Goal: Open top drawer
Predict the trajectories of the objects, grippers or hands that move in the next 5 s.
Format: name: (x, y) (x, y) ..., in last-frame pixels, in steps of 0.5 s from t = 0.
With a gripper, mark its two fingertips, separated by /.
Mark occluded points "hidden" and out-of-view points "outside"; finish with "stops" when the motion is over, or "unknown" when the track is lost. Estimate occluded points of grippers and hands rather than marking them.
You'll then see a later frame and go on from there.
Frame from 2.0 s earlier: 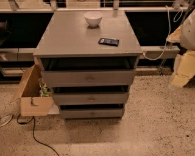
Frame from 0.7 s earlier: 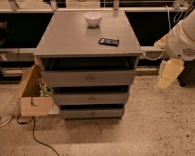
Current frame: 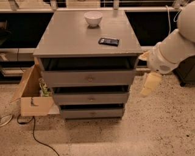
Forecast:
robot gripper: (139, 58)/(142, 96) (129, 59)/(131, 94) (120, 60)/(122, 93) (116, 62)/(119, 92) (116, 62)/(117, 91) (115, 63)/(115, 90) (115, 65)/(112, 90) (115, 67)/(112, 89) (115, 69)/(113, 84) (115, 70)/(113, 79) (115, 70)/(113, 79)

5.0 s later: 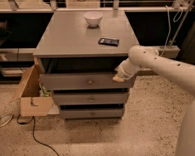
grey top drawer: (89, 73) (89, 73) (89, 73) (89, 73) (89, 73) (89, 73) (89, 74) (89, 76) (88, 77) stops
robot gripper: (115, 70)/(113, 79) (115, 70)/(113, 79) (115, 70)/(113, 86) (114, 69)/(114, 93) (114, 68)/(114, 94) (113, 70)/(114, 94) (112, 73)/(114, 89) (112, 76)/(113, 85) (112, 78)/(113, 86) (112, 78)/(114, 88) (112, 78)/(114, 93)

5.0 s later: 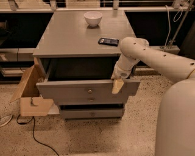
grey top drawer: (88, 77) (88, 78) (88, 79) (88, 80) (88, 82) (88, 84) (88, 85) stops
robot gripper: (112, 78)/(114, 93) (111, 79)/(113, 95) (110, 80)/(113, 98) (109, 82)/(112, 100) (110, 87)/(113, 99) (111, 91)/(113, 100) (112, 94)/(113, 102) (112, 94)/(114, 104) (112, 92)/(115, 107) (112, 87)/(117, 112) (113, 86)/(119, 114)

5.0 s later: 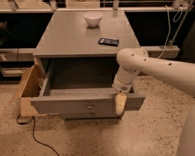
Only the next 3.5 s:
grey top drawer: (88, 86) (88, 87) (88, 88) (88, 89) stops
robot gripper: (113, 86)/(119, 114) (115, 90)/(119, 112) (117, 95)/(120, 110) (118, 98)/(120, 109) (118, 100)/(120, 110) (119, 101)/(121, 111) (120, 100)/(123, 112) (129, 73)/(137, 103)

